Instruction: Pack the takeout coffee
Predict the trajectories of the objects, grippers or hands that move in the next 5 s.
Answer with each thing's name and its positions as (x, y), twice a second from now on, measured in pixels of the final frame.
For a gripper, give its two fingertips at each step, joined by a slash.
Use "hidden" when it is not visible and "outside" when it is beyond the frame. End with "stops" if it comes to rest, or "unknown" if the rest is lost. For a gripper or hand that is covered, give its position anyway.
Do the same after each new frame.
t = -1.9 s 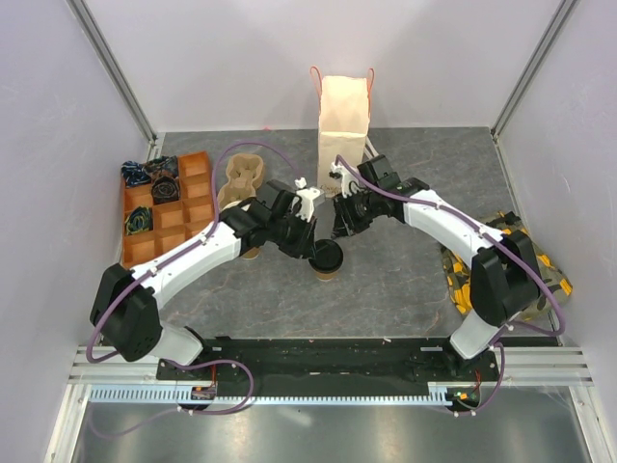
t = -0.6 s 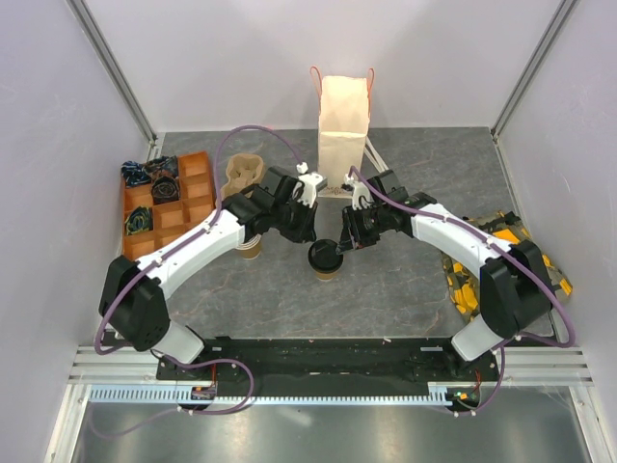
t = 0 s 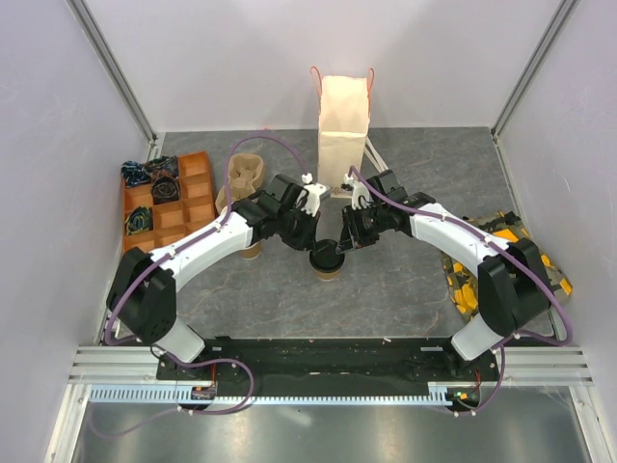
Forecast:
robot's left gripper: (316, 248)/(316, 248) (315, 248)/(316, 248) (324, 248)/(325, 249) (327, 257)/(328, 257) stops
robot's right gripper: (338, 251)/(341, 251) (337, 251)/(341, 250) (336, 244)/(341, 243) (339, 251)/(340, 250) (339, 252)/(340, 251) (339, 259)/(339, 259) (332, 250)/(333, 249) (337, 274)/(337, 273) (323, 246)/(323, 246) (325, 267)/(325, 266) (321, 254)/(322, 252)

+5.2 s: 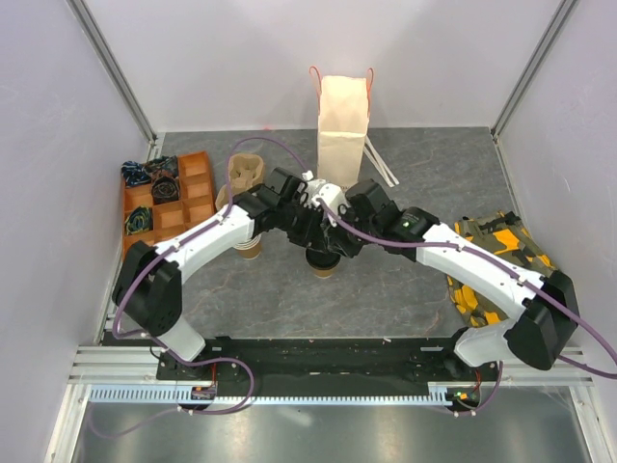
brown coffee cup with black lid: (323, 258) (323, 258) (323, 258) (323, 258) (323, 258) (323, 258) (323, 258) (327, 254) (347, 240) (376, 222) (404, 206)
robot's left gripper: (326, 250)/(327, 250) (319, 250)/(320, 251) (319, 252)/(319, 252) (315, 234)/(325, 238) (257, 167)/(272, 170) (226, 170)/(237, 168) (226, 169)/(234, 167) (227, 172)/(235, 169) stops
robot's right gripper: (329, 248)/(331, 246) (335, 248)/(336, 246) (331, 248)/(332, 247) (324, 248)/(338, 231) (315, 262)/(317, 228) (315, 290)/(296, 269) (318, 293)/(296, 278) (331, 275)/(313, 260) (349, 261)/(334, 245) (375, 243)/(363, 225) (400, 227)/(391, 208)

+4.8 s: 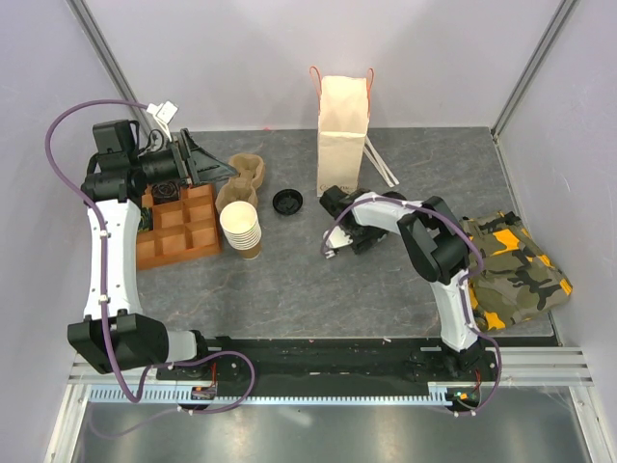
brown coffee cup with black lid: (392, 212) (419, 199) (428, 194) (432, 193) stops
robot's left gripper: (228, 174)/(235, 171) (228, 175)/(236, 170) (228, 175)/(236, 170) (225, 174)/(236, 171) (210, 167)/(220, 166) (206, 185)/(213, 184) (219, 191)/(224, 191) (221, 186)/(227, 186) (225, 187)/(229, 188) (226, 185)/(226, 185) (227, 175)/(227, 175)
robot's right gripper: (389, 234)/(378, 216) (413, 219)/(405, 200) (426, 211)/(419, 191) (409, 216)/(403, 193) (374, 197)/(379, 171) (344, 199)/(358, 179) (336, 206)/(350, 187) (334, 208)/(349, 189) (335, 210)/(349, 190) (335, 210)/(349, 191) (329, 204)/(343, 184)

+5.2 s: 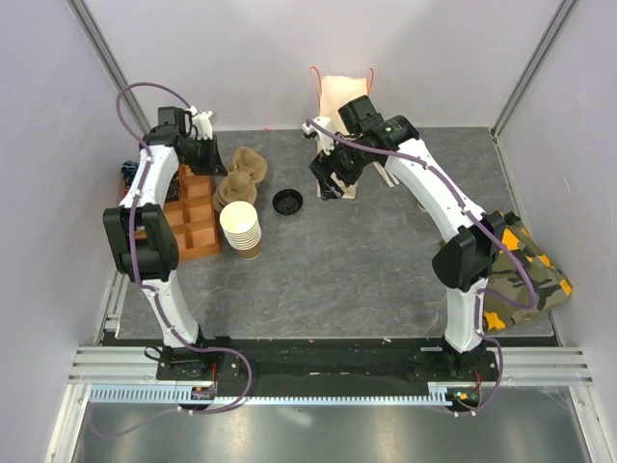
robot's right gripper: (324, 198)/(337, 179) (312, 194)/(326, 176) (289, 177)/(306, 159) (261, 175)/(275, 166) (263, 178)/(273, 173) (261, 179)/(269, 176) (263, 183)/(268, 181) (262, 183)/(266, 182) (264, 180)/(264, 180) (262, 179)/(262, 179) (259, 175)/(259, 175)

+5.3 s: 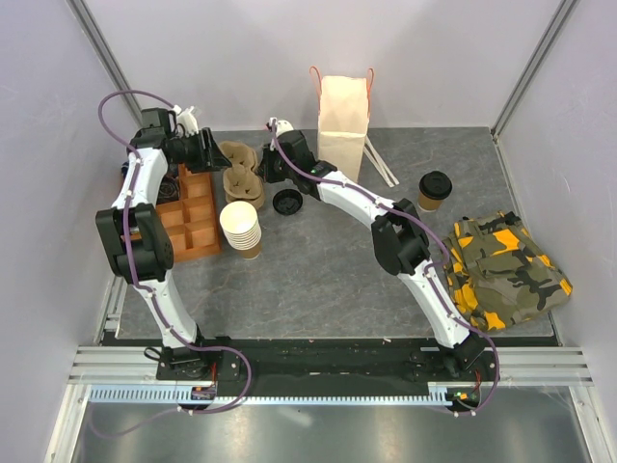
cardboard cup carrier: (240, 170) (240, 170) (240, 169) (238, 151) (231, 120) (228, 115) (232, 133) (242, 151) (255, 177) (266, 205) (263, 216)
robot's left gripper: (221, 168)/(231, 165) (218, 170)/(229, 167) (225, 176)/(233, 175) (227, 167)/(227, 167) (212, 121)/(212, 121) (213, 134)/(213, 134) (220, 155)/(220, 155) (212, 164)/(229, 167) (196, 157)/(220, 179) (216, 152)/(232, 172) (239, 167)/(247, 179)
robot's right gripper: (258, 172)/(258, 172) (258, 174)/(258, 174) (258, 171)/(258, 171) (248, 159)/(265, 155) (257, 102)/(283, 93) (262, 146)/(283, 126) (256, 169)/(263, 161) (262, 170)/(262, 170) (292, 212)/(292, 212) (296, 225)/(296, 225) (293, 233)/(293, 233)

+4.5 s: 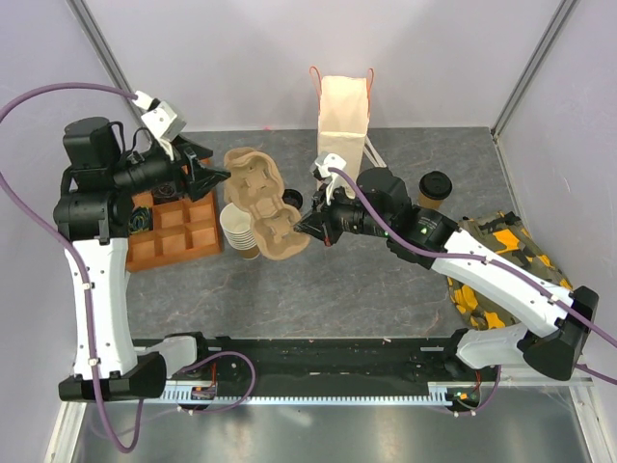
cardboard cup carrier: (266, 205) (263, 216) (264, 222) (266, 226) (268, 233) (269, 244) (270, 246) (267, 253) (264, 265) (265, 266) (267, 257)
paper bag with orange handles: (342, 137) (342, 137) (342, 137) (342, 137) (342, 137) (342, 137) (343, 147) (347, 192) (356, 246) (362, 256) (362, 256)
robot's left gripper: (214, 152)/(230, 171) (239, 167)/(247, 179) (240, 178)/(247, 190) (242, 185)/(244, 188) (243, 198)/(245, 200) (244, 209)/(246, 211) (243, 213)/(245, 215) (240, 211)/(242, 214) (233, 232)/(234, 235) (235, 229)/(237, 232) (238, 225)/(239, 227)
robot's right gripper: (296, 225)/(296, 225) (293, 232)/(293, 232) (300, 234)/(300, 234) (296, 233)/(310, 210) (319, 146)/(341, 113) (328, 152)/(341, 120) (339, 152)/(341, 147) (337, 179)/(337, 179) (349, 260)/(349, 260) (348, 267)/(348, 221) (366, 164)/(383, 128)

